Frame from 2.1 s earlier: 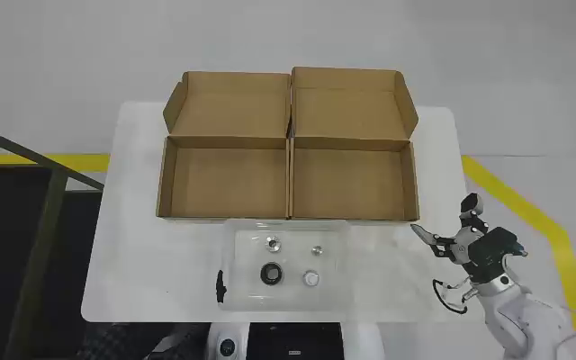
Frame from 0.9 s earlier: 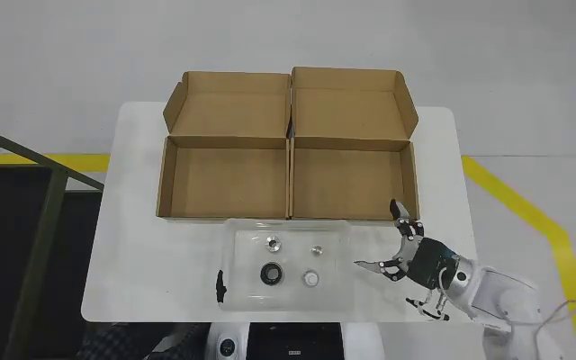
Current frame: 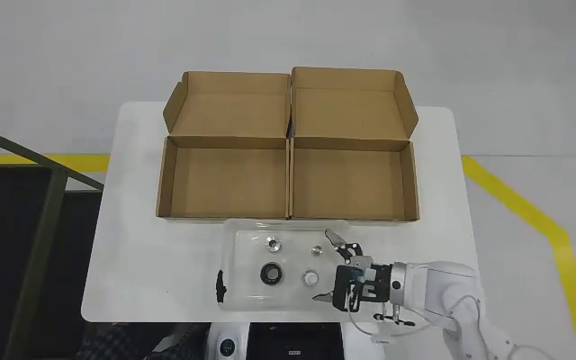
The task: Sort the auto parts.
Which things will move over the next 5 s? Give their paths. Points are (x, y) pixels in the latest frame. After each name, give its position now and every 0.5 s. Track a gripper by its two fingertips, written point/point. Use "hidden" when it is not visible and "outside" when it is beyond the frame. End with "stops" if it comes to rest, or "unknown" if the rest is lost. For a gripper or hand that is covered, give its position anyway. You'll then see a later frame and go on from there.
small white-capped bottle: (311, 278) (311, 278) (311, 278) (308, 278) (305, 274) (304, 255) (316, 222) (335, 196) (325, 190) (313, 183) (312, 180)
robot's right gripper: (314, 299)/(324, 232) (308, 297)/(316, 238) (305, 292)/(309, 252) (303, 286)/(304, 266) (299, 283)/(301, 262) (296, 261)/(301, 238) (309, 228)/(318, 205) (333, 201)/(344, 181) (318, 195)/(329, 177) (305, 185)/(316, 170) (300, 176)/(310, 162)

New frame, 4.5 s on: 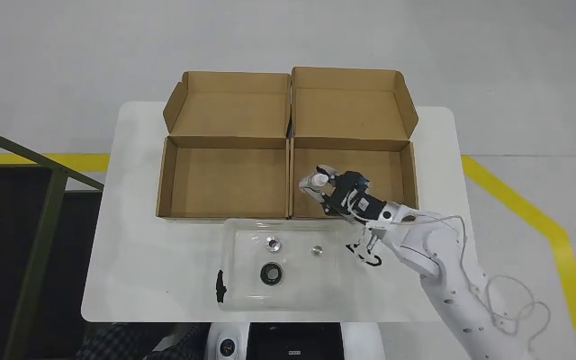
robot's right gripper: (305, 185)/(316, 170) (300, 176)/(310, 162) (300, 176)/(309, 163) (292, 193)/(321, 148) (296, 217)/(324, 158) (301, 273)/(317, 208) (307, 291)/(318, 227) (311, 290)/(320, 229) (311, 275)/(318, 235) (312, 265)/(316, 238) (310, 253)/(311, 248)

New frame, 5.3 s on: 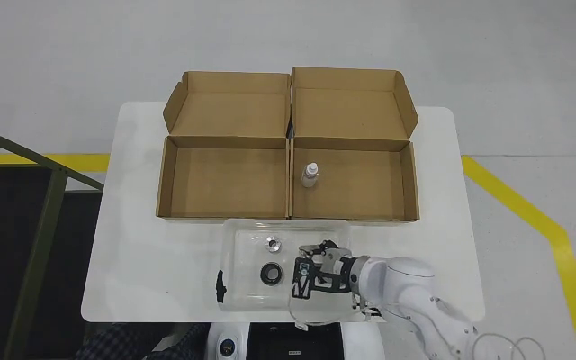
small silver-capped vial: (304, 254) (287, 250) (291, 233) (304, 216) (315, 206) (325, 194) hidden hidden hidden hidden (333, 179)
robot's right gripper: (303, 255)/(303, 250) (281, 256)/(282, 250) (288, 236)/(289, 229) (313, 211)/(316, 204) (323, 201)/(326, 194) (325, 196)/(328, 191) (338, 184)/(342, 180) (337, 176)/(340, 172) (330, 177)/(333, 172) (322, 187)/(333, 167) (324, 188)/(349, 146)

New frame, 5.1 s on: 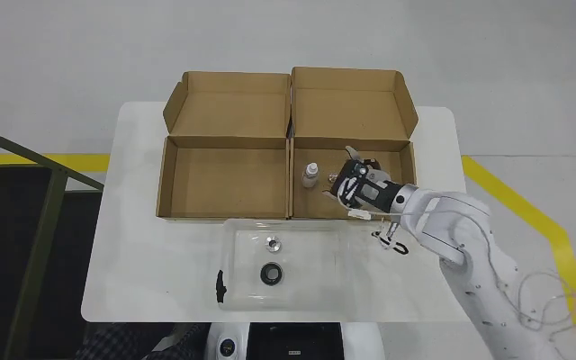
silver metal bushing: (274, 244) (274, 244) (274, 244) (274, 244) (274, 244) hidden hidden hidden (264, 245) (271, 236) (288, 224)
robot's right gripper: (323, 194)/(349, 149) (297, 250)/(316, 193) (276, 273)/(284, 220) (271, 268)/(275, 227) (272, 257)/(275, 226) (270, 255)/(273, 226) (267, 255)/(268, 231) (264, 253)/(266, 235) (258, 254)/(260, 234) (262, 246)/(266, 224) (283, 227)/(290, 203)

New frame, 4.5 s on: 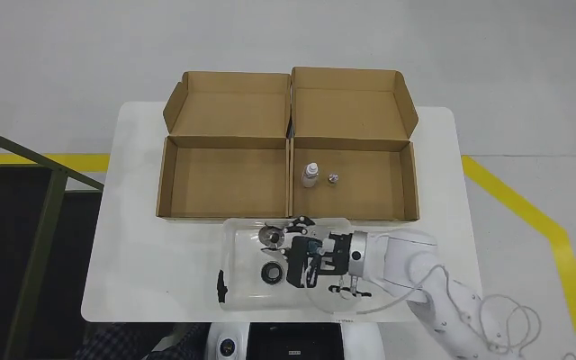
silver metal bushing: (271, 236) (288, 224) (304, 212) (297, 210) (283, 198) (274, 189) hidden hidden hidden hidden (269, 180)
robot's right gripper: (262, 246)/(266, 224) (283, 227)/(290, 203) (297, 217)/(305, 194) (289, 216)/(296, 194) (272, 206)/(279, 186) (265, 194)/(272, 176) (260, 185)/(266, 169) (259, 181)/(265, 165) (258, 184)/(265, 166) (252, 185)/(260, 162) (242, 211)/(250, 183)

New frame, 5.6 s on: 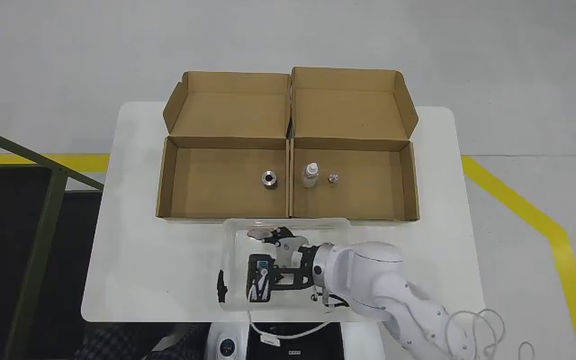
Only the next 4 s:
black ring bearing: (272, 273) (272, 273) (272, 273) (271, 273) (267, 273) (260, 266) (258, 251) (270, 231) (284, 218)
robot's right gripper: (250, 262)/(254, 228) (261, 286)/(262, 252) (268, 289)/(268, 256) (268, 287)/(267, 254) (264, 286)/(262, 259) (257, 279)/(257, 251) (253, 266)/(255, 235) (260, 245)/(266, 212) (277, 230)/(286, 197)

